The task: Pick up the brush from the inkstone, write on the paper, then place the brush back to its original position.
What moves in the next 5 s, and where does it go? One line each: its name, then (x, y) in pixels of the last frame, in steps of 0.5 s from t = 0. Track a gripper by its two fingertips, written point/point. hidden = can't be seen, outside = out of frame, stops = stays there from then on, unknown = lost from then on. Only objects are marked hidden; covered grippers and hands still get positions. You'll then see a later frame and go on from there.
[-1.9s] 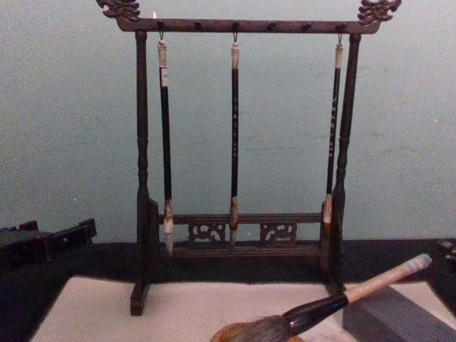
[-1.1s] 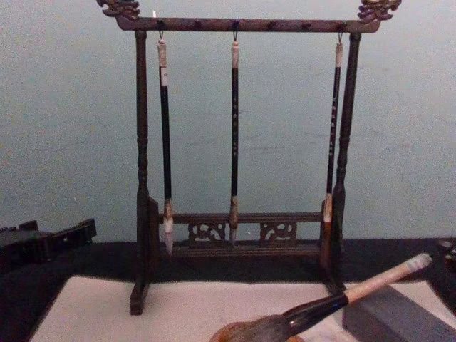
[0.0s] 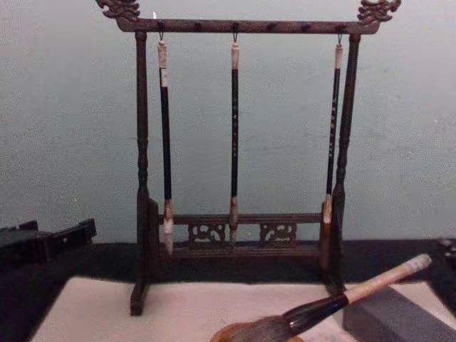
robot's right gripper: (443, 242)/outside (447, 235)/outside (451, 229)/outside (443, 249)/outside (439, 254)/outside (420, 234)/(441, 275) (403, 240)/(421, 282) (401, 241)/(414, 286) (396, 241)/(408, 286) (394, 239)/(406, 285) (391, 238)/(404, 283)

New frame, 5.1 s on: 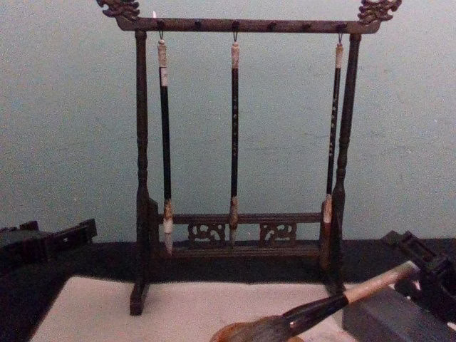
large calligraphy brush: (318, 309) (318, 309) (318, 310) (321, 308) (326, 299) (330, 284) (326, 266) (306, 250) (265, 240) (213, 251) (199, 270)
robot's right gripper: (391, 238)/(404, 283) (392, 243)/(402, 276) (397, 255)/(400, 266) (398, 253)/(400, 262) (409, 235)/(412, 243) (410, 196)/(414, 205) (376, 155)/(381, 162) (325, 130)/(333, 134) (265, 118)/(275, 121) (202, 139)/(213, 140) (182, 177)/(193, 177)

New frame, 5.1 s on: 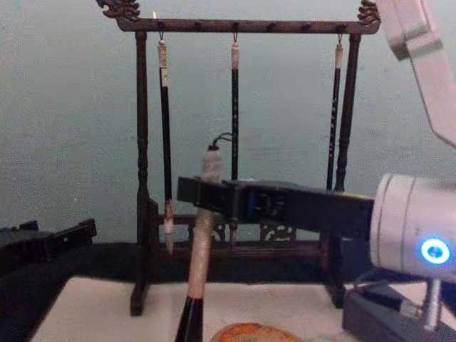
large calligraphy brush: (197, 274) (232, 274) (271, 271) (319, 267) (293, 257) (268, 258) (245, 267) (250, 273) (299, 274) (343, 269) (340, 258)
robot's right gripper: (186, 183)/(197, 183) (231, 197)/(241, 197) (272, 196)/(281, 196) (327, 197)/(336, 198) (312, 168)/(321, 169) (231, 137)/(242, 139) (201, 178)/(211, 179) (242, 217)/(252, 217) (298, 216)/(306, 216) (347, 212)/(355, 213) (361, 173)/(369, 174)

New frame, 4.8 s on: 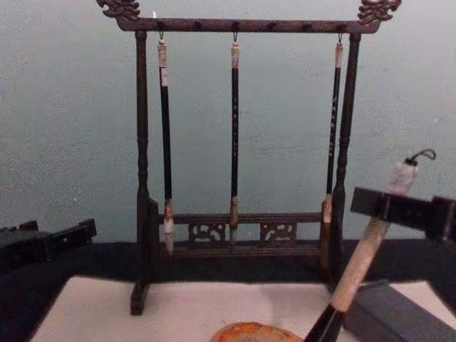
large calligraphy brush: (362, 263) (306, 251) (251, 239) (244, 247) (242, 265) (287, 265) (324, 259) (300, 241) (303, 240) (305, 259) (316, 268)
robot's right gripper: (360, 195)/(368, 197) (331, 136)/(340, 139) (255, 132)/(265, 135) (249, 146)/(258, 149) (237, 190)/(246, 193) (285, 192)/(293, 195) (327, 180)/(335, 183) (331, 117)/(339, 122) (356, 123)/(362, 130) (360, 161)/(365, 169) (373, 176)/(378, 184)

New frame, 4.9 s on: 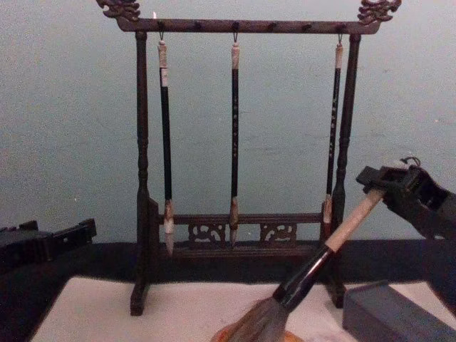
large calligraphy brush: (313, 266) (328, 276) (331, 291) (333, 295) (336, 300) (338, 303) (339, 306) (341, 311) stops
robot's right gripper: (369, 175)/(374, 182) (384, 188)/(389, 196) (390, 208)/(394, 216) (395, 222)/(399, 230) (401, 233)/(406, 242) (401, 235)/(406, 243) (400, 226)/(415, 253) (401, 224)/(428, 268) (396, 234)/(426, 275) (393, 247)/(432, 283) (397, 248)/(440, 282)

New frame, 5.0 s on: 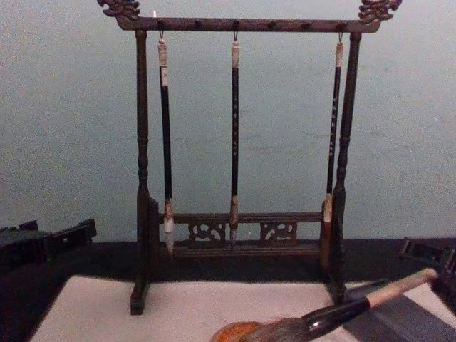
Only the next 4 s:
robot's right gripper: (397, 248)/(440, 282) (404, 249)/(450, 282) (419, 254)/outside (424, 270)/outside (441, 275)/outside (427, 258)/outside (360, 232)/(417, 232) (317, 231)/(373, 223) (320, 230)/(376, 223)

